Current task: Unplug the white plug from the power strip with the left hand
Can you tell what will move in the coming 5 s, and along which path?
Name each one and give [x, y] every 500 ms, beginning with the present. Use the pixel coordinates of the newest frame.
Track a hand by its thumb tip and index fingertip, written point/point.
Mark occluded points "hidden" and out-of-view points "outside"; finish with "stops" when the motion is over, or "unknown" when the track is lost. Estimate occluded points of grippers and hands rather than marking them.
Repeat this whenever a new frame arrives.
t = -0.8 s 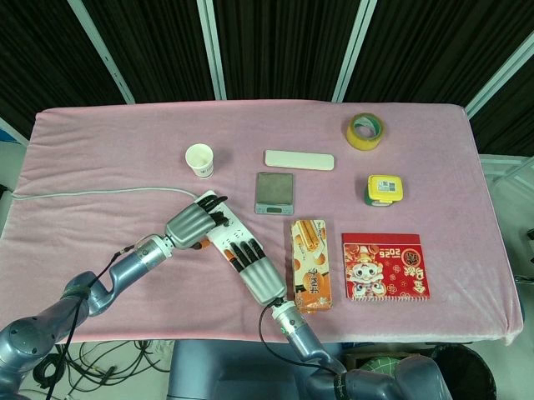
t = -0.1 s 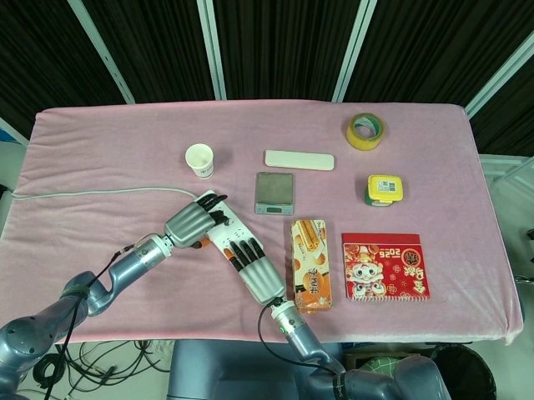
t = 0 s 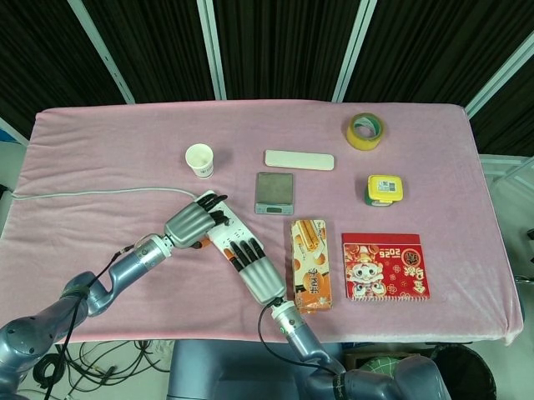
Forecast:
white plug: [213, 228] [213, 230] [212, 231] [212, 230] [213, 228] [215, 225] [217, 221] [218, 220] [220, 216] [221, 210] [204, 217]
left robot hand: [209, 241]/[227, 223] [209, 242]/[227, 224] [209, 242]/[226, 225] [209, 242]/[226, 224] [210, 240]/[227, 222] [210, 236]/[229, 218] [211, 233]/[229, 214] [212, 233]/[229, 212] [216, 230]/[232, 208] [217, 225]/[232, 202] [197, 230]/[213, 207]
right robot hand: [237, 268]/[224, 249] [236, 270]/[224, 251] [236, 271]/[224, 252] [237, 271]/[224, 252] [238, 271]/[225, 252] [239, 271]/[226, 252] [240, 271]/[227, 252] [241, 271]/[227, 252] [242, 272]/[228, 252] [243, 272]/[229, 252] [247, 265]/[233, 241]

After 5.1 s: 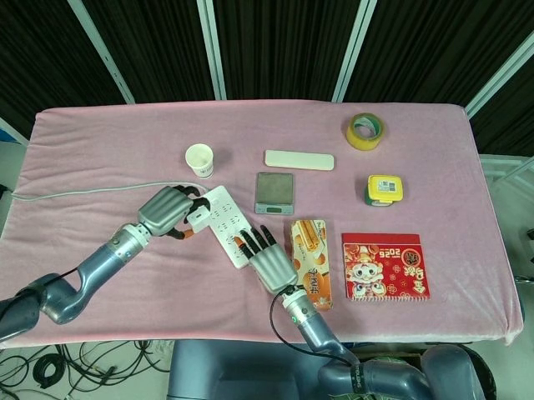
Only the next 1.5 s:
white plug: [199, 219] [159, 245] [145, 248] [152, 245]
left robot hand: [193, 232]/[209, 208] [154, 259]/[168, 235] [137, 264]/[151, 235] [132, 273]/[149, 221]
right robot hand: [249, 263]/[234, 238] [304, 232]/[296, 198] [388, 228]/[380, 191] [428, 238]/[427, 195]

